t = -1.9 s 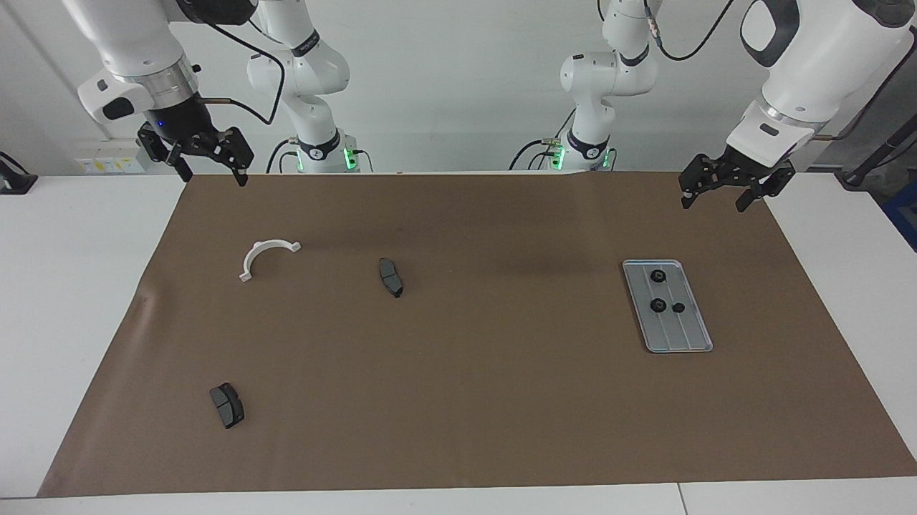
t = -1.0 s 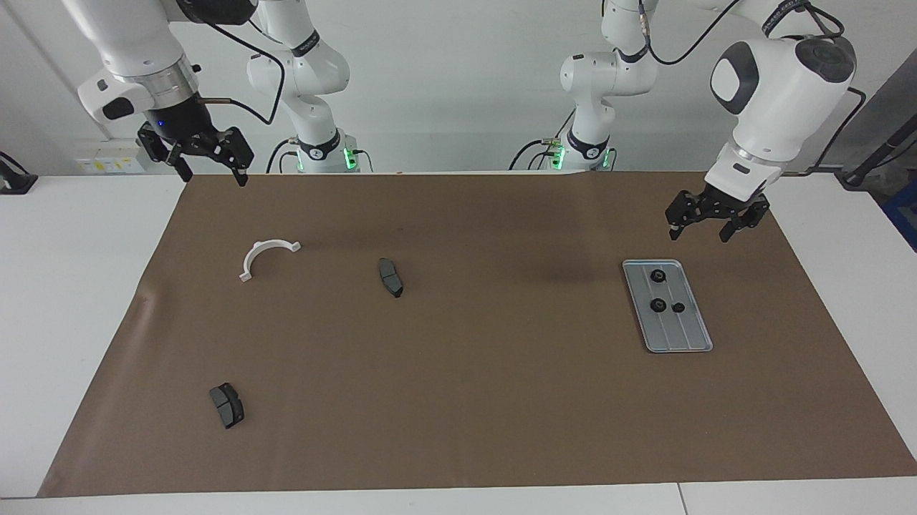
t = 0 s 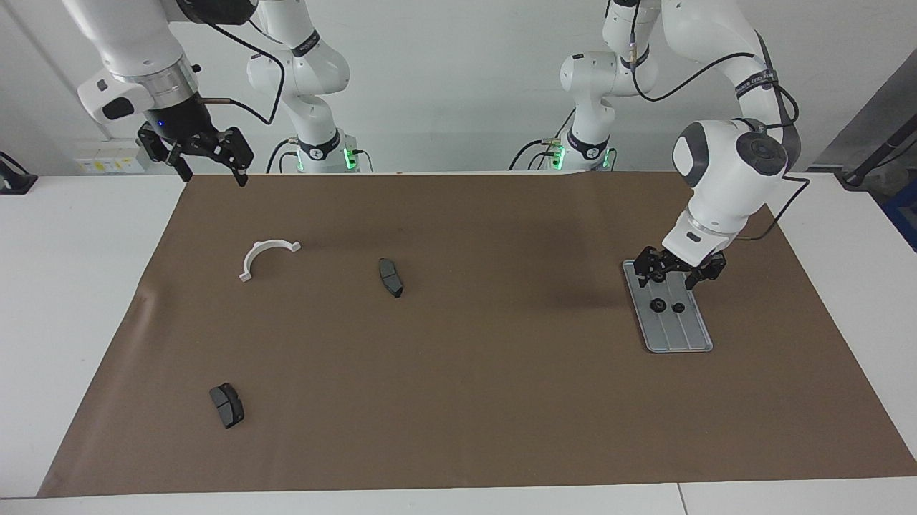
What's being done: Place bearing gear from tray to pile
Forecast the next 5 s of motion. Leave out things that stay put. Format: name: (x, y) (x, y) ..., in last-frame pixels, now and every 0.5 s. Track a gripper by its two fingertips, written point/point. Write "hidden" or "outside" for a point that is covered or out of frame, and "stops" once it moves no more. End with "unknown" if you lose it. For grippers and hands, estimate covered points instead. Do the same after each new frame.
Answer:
black bearing gear: (658, 305) (658, 305) (658, 305) (658, 305) (658, 305) (658, 305) (658, 306) (593, 304) (490, 286) (465, 287) (460, 288)
robot's left gripper: (647, 285)/(690, 287) (644, 290)/(686, 292) (650, 302)/(689, 302) (656, 309)/(685, 307) (650, 311)/(674, 307) (653, 311)/(668, 308) (658, 312)/(671, 310) (586, 312)/(600, 308) (472, 286)/(486, 282) (449, 286)/(475, 280) (544, 306)/(577, 289)

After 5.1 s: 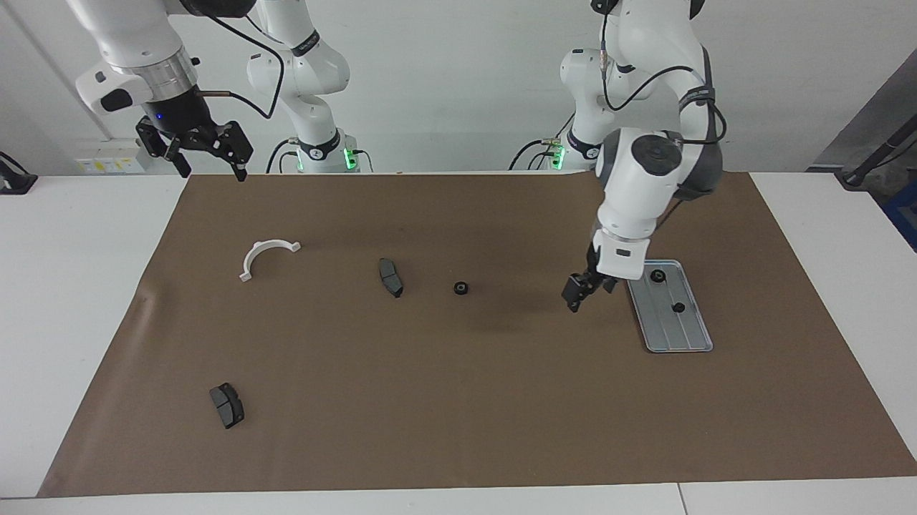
black bearing gear: (460, 288) (460, 288) (460, 288) (460, 288) (460, 288) (460, 288) (462, 287) (434, 285) (342, 291) (286, 310) (262, 330)
black bearing gear: (658, 276) (658, 276) (658, 276) (658, 276) (658, 276) (658, 276) (659, 282) (622, 290) (523, 284) (481, 281) (467, 285)
robot's left gripper: (572, 309)/(605, 291) (631, 284)/(667, 275) (649, 278)/(683, 272) (652, 280)/(683, 274) (651, 282)/(674, 278) (654, 282)/(668, 280) (657, 284)/(670, 282) (630, 302)/(643, 298) (511, 284)/(525, 282) (458, 288)/(472, 287) (462, 291)/(497, 287)
robot's right gripper: (187, 174)/(240, 178) (271, 206)/(322, 203) (396, 264)/(439, 261) (442, 283)/(480, 279) (440, 290)/(477, 287) (443, 288)/(474, 284) (454, 288)/(467, 286) (444, 283)/(458, 282) (324, 288)/(340, 287) (246, 318)/(262, 317) (243, 332)/(258, 331)

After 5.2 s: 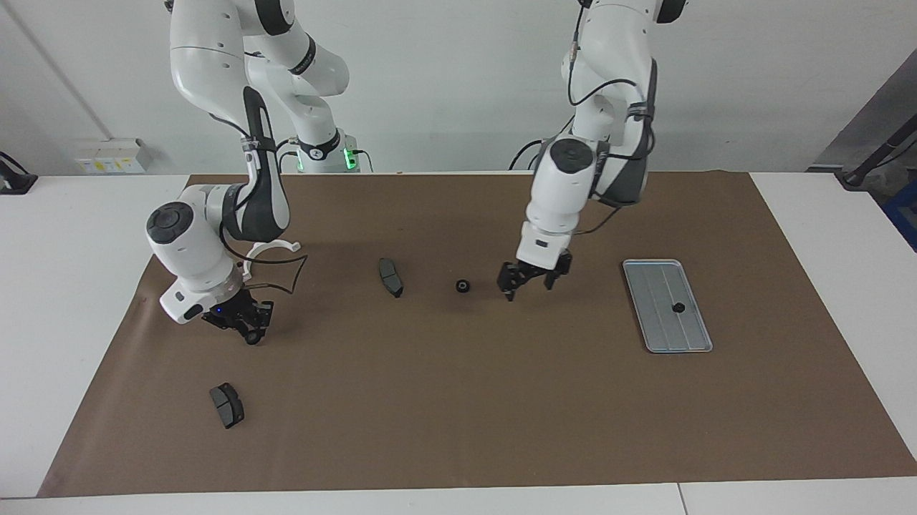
black bearing gear: (463, 286) (463, 286) (463, 286) (463, 286) (463, 286) (463, 286) (444, 287) (371, 291) (294, 306) stops
small black bearing gear: (678, 308) (678, 308) (678, 308) (678, 308) (678, 308) (676, 309) (648, 312) (556, 305) (482, 282) (464, 295) (464, 300)
robot's left gripper: (518, 299)/(553, 288) (643, 300)/(674, 285) (669, 305)/(699, 291) (667, 312)/(689, 301) (675, 310)/(685, 305) (676, 310)/(683, 306) (652, 317)/(660, 313) (548, 305)/(557, 302) (475, 280)/(485, 279) (458, 295)/(468, 295) (439, 291)/(474, 288)
robot's right gripper: (245, 334)/(261, 333) (244, 328)/(288, 324) (364, 291)/(407, 288) (436, 277)/(474, 272) (445, 287)/(482, 282) (452, 291)/(470, 288) (453, 290)/(467, 289) (356, 294)/(373, 294) (284, 309)/(300, 308) (286, 308)/(301, 307) (276, 304)/(312, 303)

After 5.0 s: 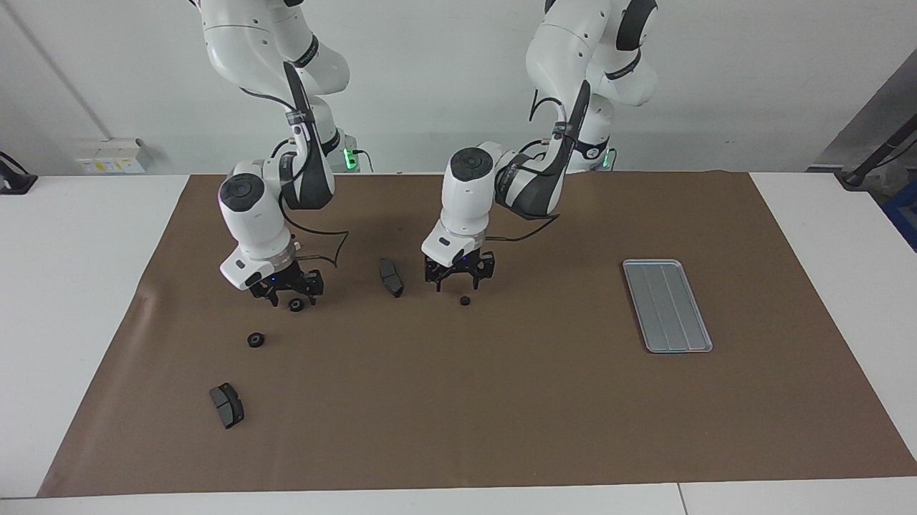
small black bearing gear: (464, 300) (464, 300) (464, 300) (464, 300) (464, 300) (464, 300) (464, 300) (448, 301) (359, 316) (289, 338) (284, 349)
robot's left gripper: (440, 291)/(472, 289) (556, 274)/(599, 268) (694, 232)/(740, 231) (710, 199)/(757, 197) (703, 200)/(750, 199) (699, 201)/(746, 200) (685, 203)/(734, 204) stops
robot's right gripper: (277, 304)/(311, 303) (282, 301)/(326, 299) (369, 297)/(414, 297) (439, 303)/(480, 303) (441, 304)/(475, 303) (449, 299)/(477, 298) (459, 299)/(470, 299) (459, 300)/(467, 300) (353, 309)/(363, 309) (271, 331)/(280, 331) (283, 347)/(292, 348)

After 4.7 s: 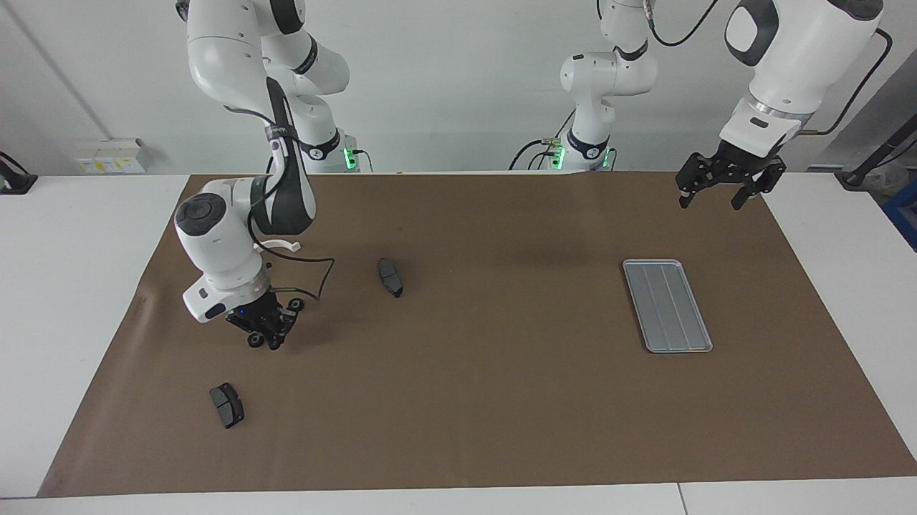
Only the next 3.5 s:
robot's right gripper: (270, 339)/(279, 340) (279, 347)/(296, 348) (252, 338)/(295, 340) (221, 279)/(270, 282) (183, 202)/(236, 208) (176, 191)/(228, 198) (171, 190)/(221, 197) (186, 188)/(236, 194)

